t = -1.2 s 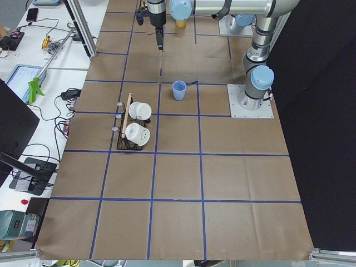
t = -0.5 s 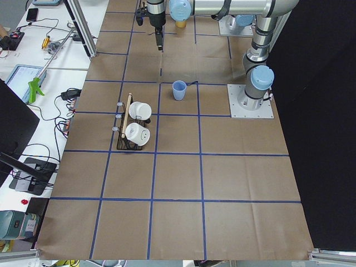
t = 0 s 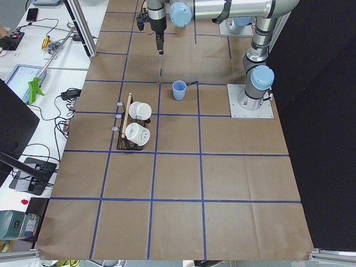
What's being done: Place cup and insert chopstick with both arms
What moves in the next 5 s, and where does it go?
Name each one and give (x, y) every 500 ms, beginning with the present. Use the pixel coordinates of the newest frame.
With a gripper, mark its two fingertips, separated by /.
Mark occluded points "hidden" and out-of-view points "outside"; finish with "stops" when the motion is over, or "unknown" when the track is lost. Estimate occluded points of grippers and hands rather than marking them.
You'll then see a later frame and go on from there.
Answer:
light blue cup: (179, 90) (179, 90) (179, 90) (179, 90) (177, 90) (175, 90) (168, 80) (161, 65) (158, 56) (159, 54) (159, 52)
right gripper: (161, 55)/(161, 52) (167, 66)/(167, 63) (173, 78)/(173, 75) (177, 87)/(177, 84) (176, 86)/(176, 83) (175, 84)/(175, 82) (167, 74)/(167, 72) (161, 59)/(161, 57) (158, 50)/(158, 48) (158, 48)/(158, 46) (159, 46)/(159, 44)

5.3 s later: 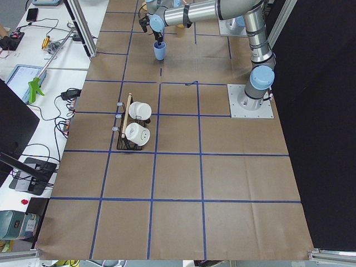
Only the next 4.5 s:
pink chopstick: hidden hidden hidden hidden hidden (152, 29) (153, 34) (153, 39) (153, 41) (154, 43)
left gripper: outside outside outside outside outside (144, 19)/(144, 17) (144, 25)/(144, 23) (145, 29)/(145, 27) outside outside

